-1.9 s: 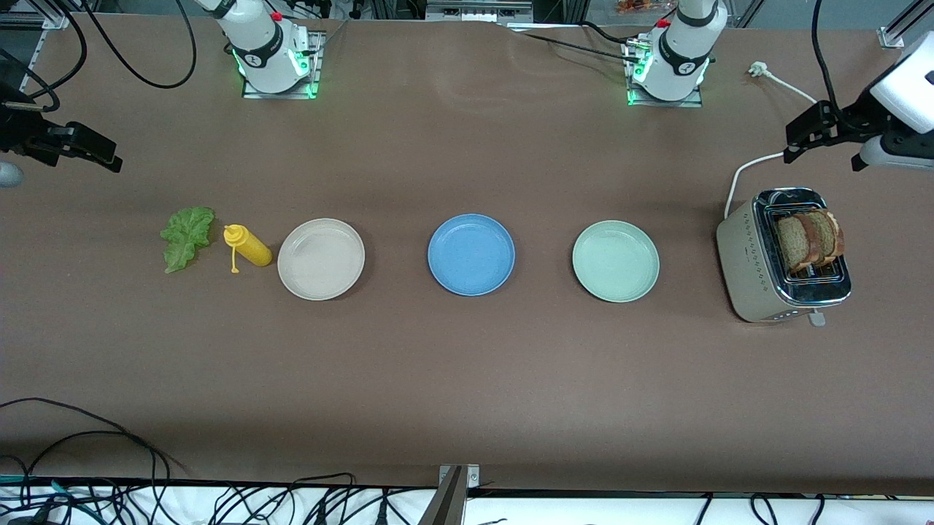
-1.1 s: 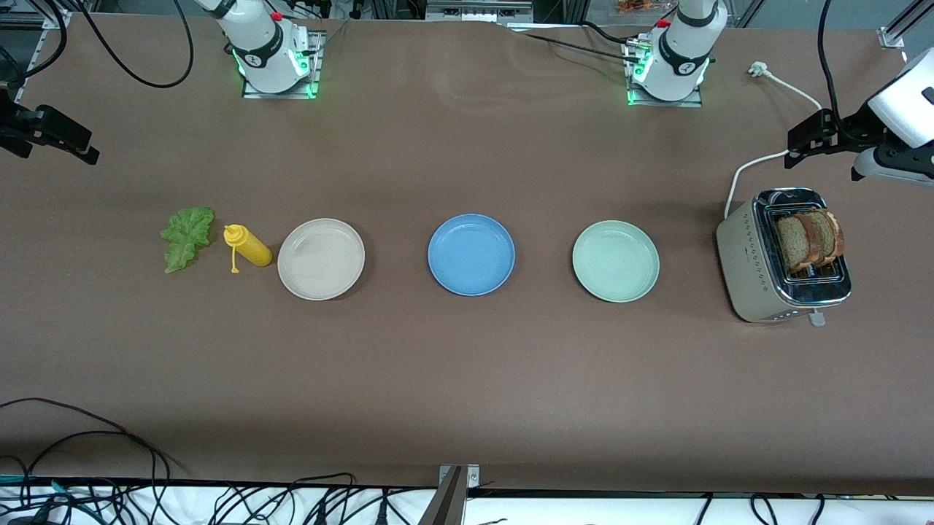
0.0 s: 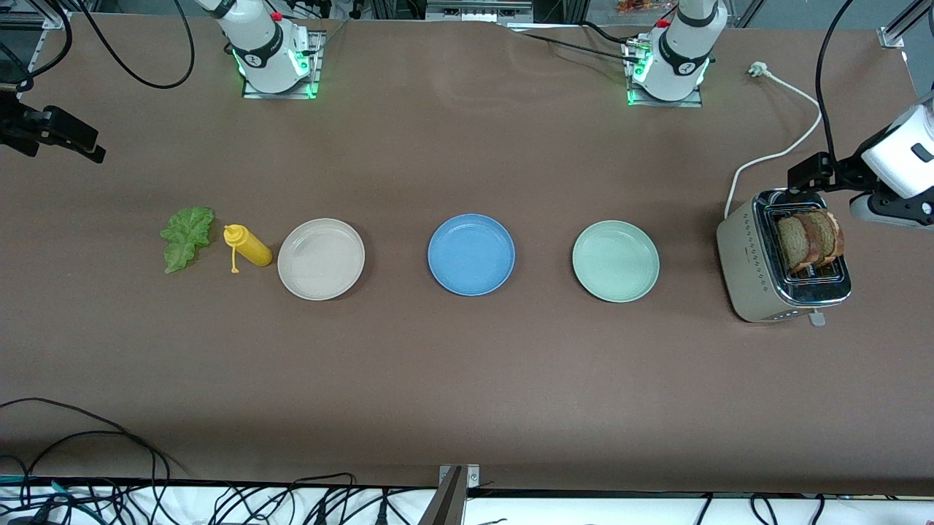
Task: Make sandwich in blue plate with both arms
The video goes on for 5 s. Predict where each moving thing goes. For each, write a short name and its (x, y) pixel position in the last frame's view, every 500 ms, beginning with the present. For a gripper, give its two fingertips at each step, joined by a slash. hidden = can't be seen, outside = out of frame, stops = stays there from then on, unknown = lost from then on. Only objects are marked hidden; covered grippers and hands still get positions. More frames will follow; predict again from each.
bread slice: (791, 245) (791, 245) (791, 245) (791, 245) (791, 245) (791, 245) (791, 245) (791, 245) (792, 245) (798, 245) (813, 246)
robot's left gripper: (789, 196)/(849, 205) (792, 226)/(849, 234) (795, 250)/(850, 258) (794, 261)/(843, 269) (794, 259)/(840, 266) (788, 251)/(829, 257) (784, 248)/(823, 253) (778, 241)/(814, 244) (786, 240)/(798, 241) (799, 240)/(805, 240) (826, 236)/(831, 236)

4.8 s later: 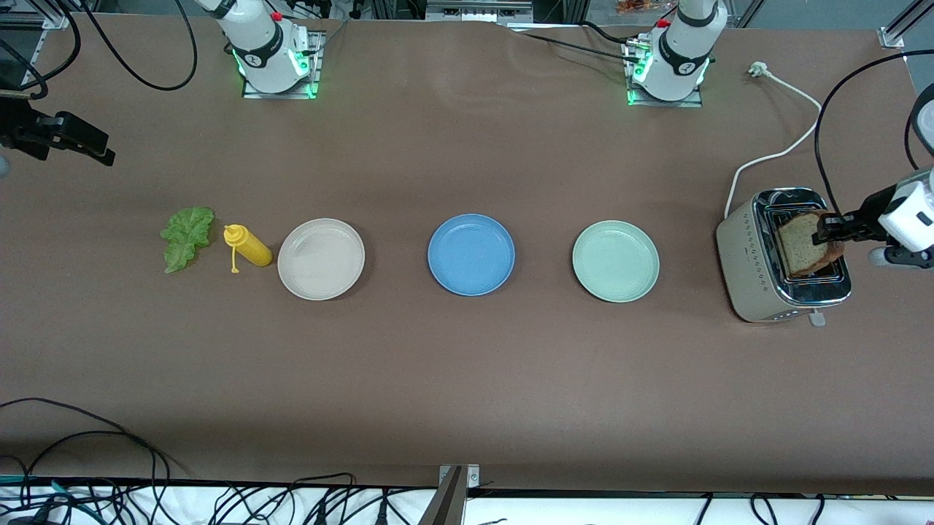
bread slice: (804, 245) (819, 248) (770, 242) (721, 237) (653, 240) (582, 244) (525, 248) (494, 250) (476, 252) (464, 254) (459, 256)
robot's left gripper: (814, 240)/(819, 240) (837, 237)/(842, 237) (827, 233)/(833, 234) (738, 222)/(743, 224) (654, 221)/(659, 222) (585, 223)/(591, 224) (524, 226)/(529, 226) (490, 226)/(495, 226) (469, 226)/(473, 226) (457, 229)/(461, 228) (450, 231)/(459, 230)
robot's right gripper: (48, 155)/(109, 160) (48, 155)/(109, 160) (48, 155)/(109, 160) (48, 155)/(109, 160) (48, 155)/(109, 160) (48, 155)/(109, 160) (52, 159)/(112, 165) (57, 165)/(117, 170) (62, 168)/(121, 173) stops

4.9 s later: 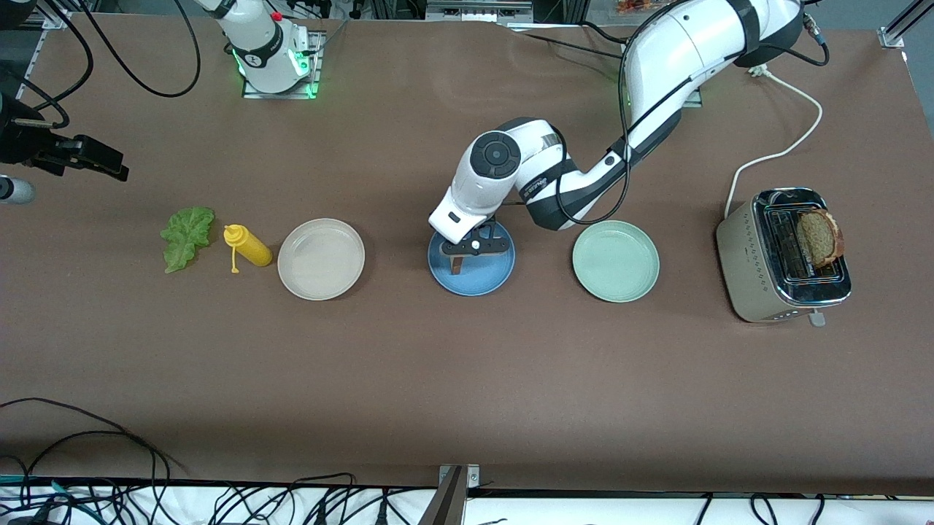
bread slice: (458, 255) (462, 258) (467, 257) (472, 255) stops
green lettuce leaf: (187, 236) (187, 236) (187, 236) (187, 236) (187, 236) (187, 236) (187, 236) (186, 235) (178, 225) (156, 199) (176, 187)
robot's left gripper: (453, 230)/(457, 230) (440, 233)/(471, 232) (451, 230)/(493, 229) (480, 217)/(527, 218) (573, 205)/(628, 210) (673, 188)/(734, 195) (703, 178)/(763, 188) (748, 178)/(807, 190) (776, 180)/(835, 194) (786, 181)/(845, 195) (789, 182)/(849, 195)
robot's right gripper: (64, 170)/(123, 175) (71, 175)/(129, 180) (89, 184)/(144, 190) (102, 216)/(151, 219) (129, 242)/(171, 242) (148, 245)/(186, 246) (158, 245)/(192, 246) (174, 243)/(183, 243) (167, 236)/(169, 236) (139, 206)/(141, 206) (141, 198)/(143, 198)

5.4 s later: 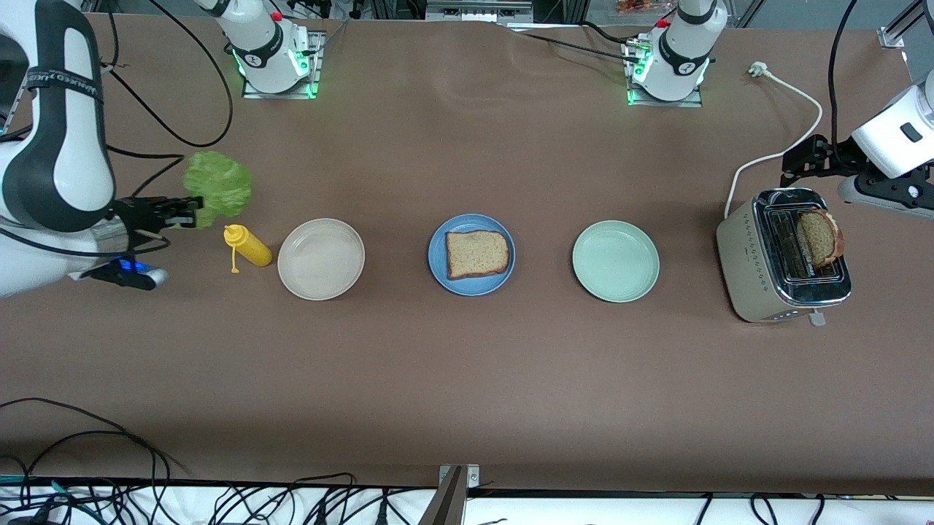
green lettuce leaf: (216, 187) (313, 195) (405, 222) (469, 243) (484, 244) (489, 246) (485, 245) (477, 245) stops
robot's right gripper: (200, 200)/(202, 201) (293, 207)/(295, 208) (390, 233)/(392, 234) (462, 246)/(464, 247) (464, 249)/(465, 250) (469, 251)/(470, 253) (472, 243)/(482, 255) (440, 247)/(467, 274) (371, 238)/(408, 260) (276, 253)/(324, 264) (199, 260)/(252, 257)

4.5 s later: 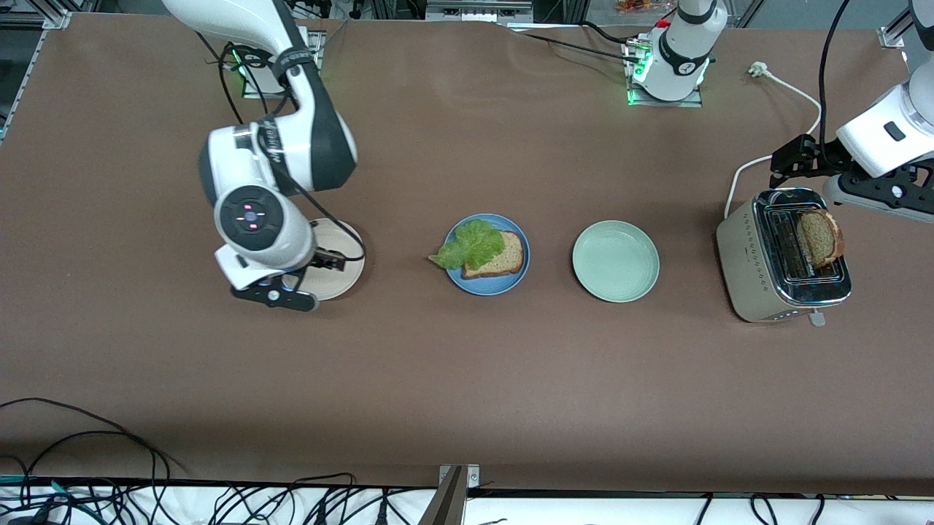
yellow mustard bottle: hidden hidden (248, 245) (248, 245) (248, 245) (248, 245) (248, 246) (244, 253) (231, 261) (237, 270) (285, 275)
robot's right gripper: (279, 253)/(326, 264) (200, 260)/(253, 258) (157, 257)/(204, 247) (159, 257)/(198, 235) (186, 258)/(210, 225) (218, 265)/(234, 228) (240, 266)/(253, 231) (249, 260)/(254, 246) (234, 263)/(236, 257) (236, 272)/(239, 265) (286, 269)/(290, 262)

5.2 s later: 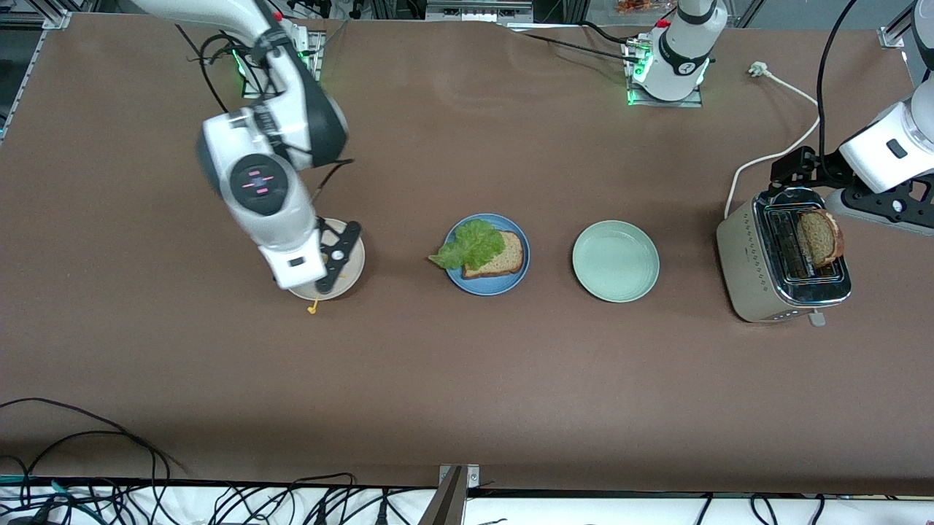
yellow mustard bottle: (304, 274) (346, 252) (384, 244) (403, 245) (406, 246) (398, 255) (342, 282) (303, 301) (273, 305) (255, 295) (248, 280)
robot's left gripper: (772, 191)/(830, 205) (772, 191)/(830, 205) (772, 191)/(830, 205) (772, 191)/(830, 205) (772, 191)/(830, 205) (772, 191)/(830, 205) (772, 190)/(830, 205) (779, 198)/(838, 212) (778, 230)/(837, 242) (778, 245)/(833, 258) (812, 243)/(864, 256)
robot's right gripper: (304, 267)/(308, 260) (350, 256)/(352, 250) (393, 248)/(393, 243) (402, 250)/(400, 246) (406, 252)/(404, 247) (398, 260)/(397, 257) (353, 284)/(353, 281) (298, 306)/(299, 302) (271, 311)/(272, 306) (249, 293)/(249, 289) (241, 279)/(240, 277)

